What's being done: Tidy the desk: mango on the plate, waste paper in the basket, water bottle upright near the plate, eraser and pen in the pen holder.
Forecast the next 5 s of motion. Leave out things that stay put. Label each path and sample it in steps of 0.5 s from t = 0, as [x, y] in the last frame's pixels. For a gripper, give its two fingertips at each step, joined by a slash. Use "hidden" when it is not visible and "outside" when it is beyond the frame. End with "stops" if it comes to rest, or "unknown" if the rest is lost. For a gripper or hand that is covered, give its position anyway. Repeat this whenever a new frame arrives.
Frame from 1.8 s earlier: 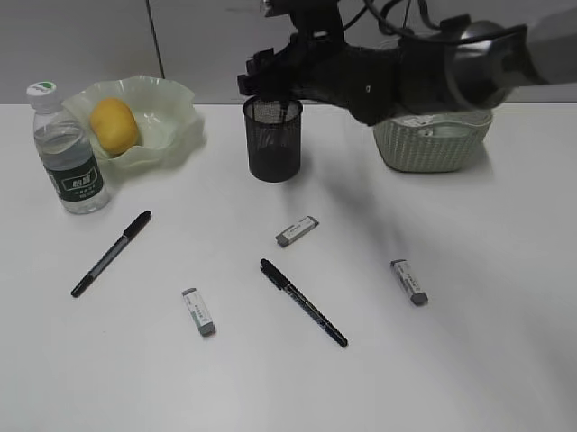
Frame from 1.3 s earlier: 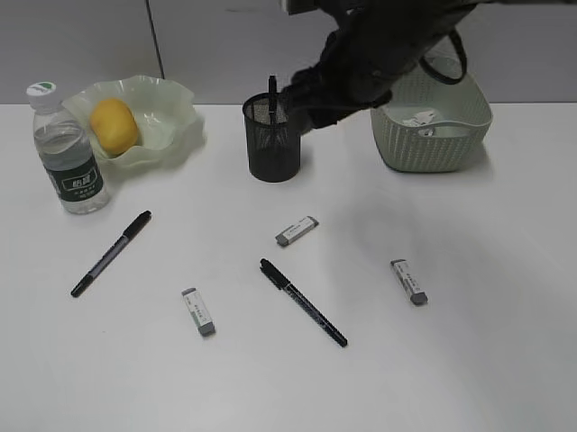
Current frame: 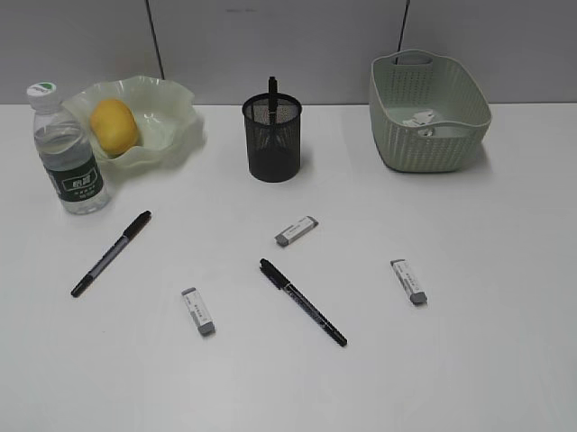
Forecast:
black marker pen: [111, 254] [111, 254] [111, 254] [111, 254] [111, 254] [111, 254] [110, 254] [109, 255] [122, 227] [197, 125] [260, 48]
robot's left gripper: outside outside outside outside/[34, 180] [95, 186]/[127, 195] [121, 210]/[149, 219] [123, 230]/[142, 237] [127, 233]/[136, 236] [134, 210]/[142, 212] [202, 68]/[211, 67] [253, 5]/[262, 4]

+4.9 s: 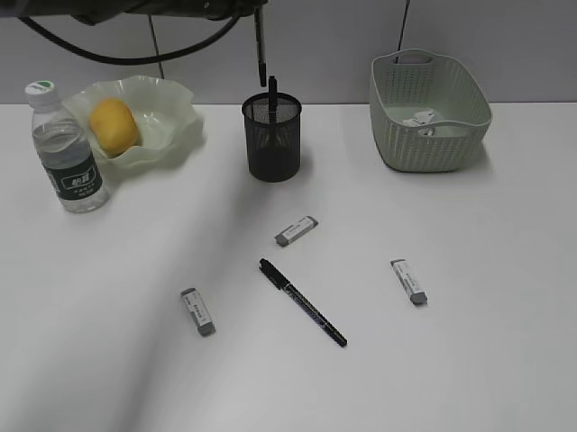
black marker pen: [260, 39] [263, 96] [276, 122] stops
robot's left gripper: outside [256, 54]/[268, 53] [247, 37]/[279, 37] [169, 86]/[201, 98] [37, 130]/[74, 136] outside outside stops
robot's right gripper: outside outside outside outside outside outside outside outside outside [435, 179]/[475, 162] [312, 232]/[345, 211]

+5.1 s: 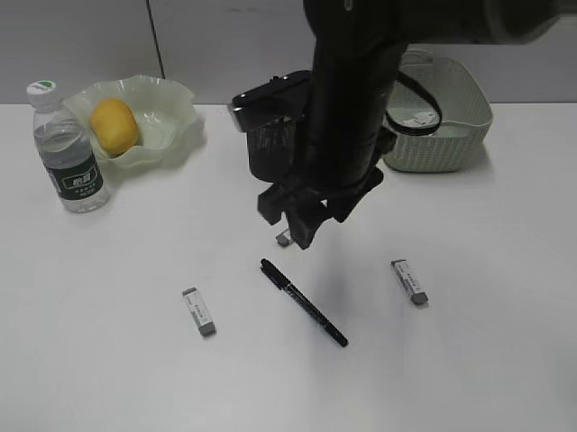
black marker pen: [304, 302] [304, 302] [304, 302] [300, 306] [288, 226] [275, 125] [265, 59] [269, 104] [266, 127] stops
robot's right gripper: [301, 234]/[334, 213] [256, 271]/[286, 252] [263, 292]/[290, 274] [271, 293]/[289, 280] [251, 237]/[260, 231] [241, 48]/[252, 45] [249, 11]/[259, 8] [261, 44]/[270, 41] [253, 56]/[283, 48] [306, 103]/[336, 90] [411, 135]/[446, 125]

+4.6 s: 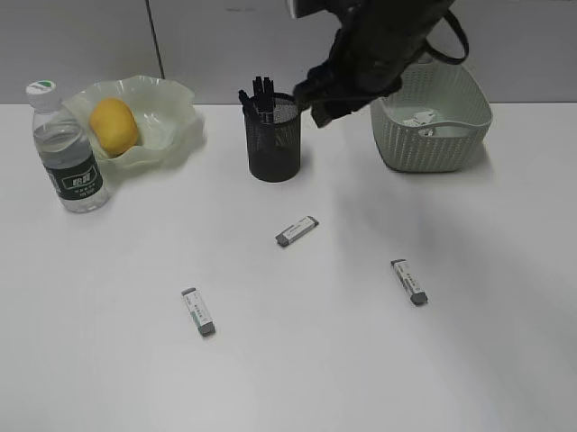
robot's left gripper: outside outside outside outside outside outside [60, 223]/[107, 216] [156, 271]/[203, 268] [159, 304]/[205, 298] [164, 304]/[208, 298] [175, 302]/[219, 298]
robot's right gripper: [317, 113]/[348, 100] [426, 130]/[462, 121] [547, 185]/outside outside outside stops

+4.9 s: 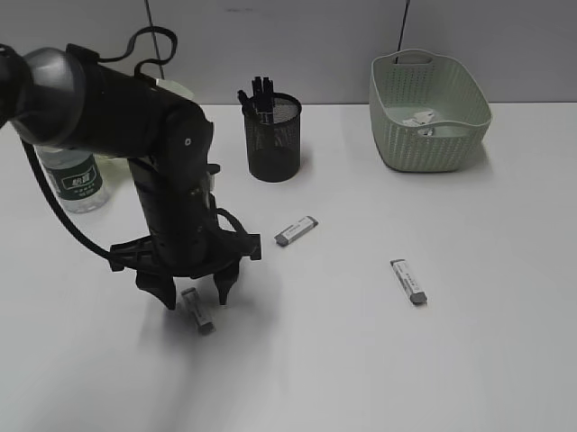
grey and white eraser: [198, 311] [198, 311] [192, 312] [215, 197] [252, 80] hidden hidden hidden hidden hidden hidden
robot's left gripper: [177, 301]/[220, 297] [172, 305]/[214, 300] [186, 306]/[201, 304] [200, 224]/[214, 223] [249, 24]/[262, 23] [271, 64]/[282, 64] [265, 73]/[290, 73] [208, 35]/[240, 36] [154, 99]/[188, 109] [13, 128]/[59, 133] outside

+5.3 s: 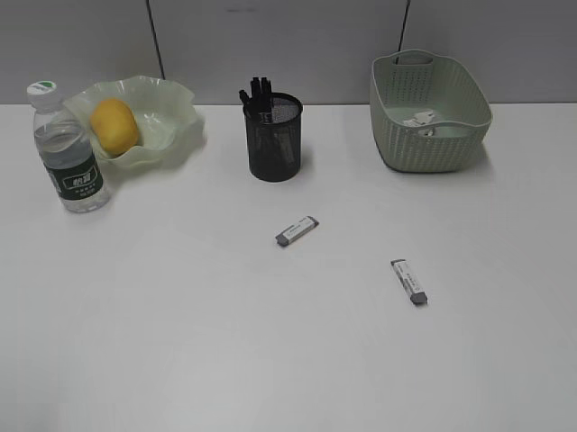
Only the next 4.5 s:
grey and white eraser: [408, 282] [408, 282] [408, 282] [408, 282] [408, 282] [408, 282] [405, 278] [395, 252] [339, 111] [296, 87]
robot's right gripper: outside outside outside [528, 218]/[570, 207] [419, 224]/[453, 215] [395, 267]/[424, 259] [390, 282]/[414, 276] [385, 254]/[398, 251] [328, 95]/[341, 95] [286, 67]/[299, 67]

